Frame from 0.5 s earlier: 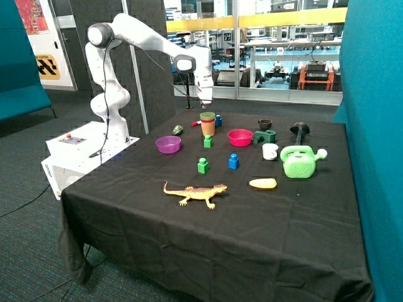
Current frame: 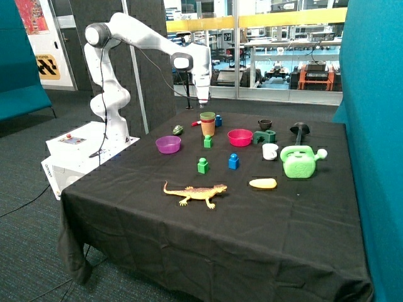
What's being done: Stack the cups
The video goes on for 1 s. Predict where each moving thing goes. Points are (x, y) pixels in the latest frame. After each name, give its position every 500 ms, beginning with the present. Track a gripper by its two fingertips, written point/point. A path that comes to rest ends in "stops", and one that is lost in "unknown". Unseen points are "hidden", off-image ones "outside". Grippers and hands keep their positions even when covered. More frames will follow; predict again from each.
gripper: (203, 107)/(202, 107) (199, 110)/(199, 107) (196, 112)/(197, 107)

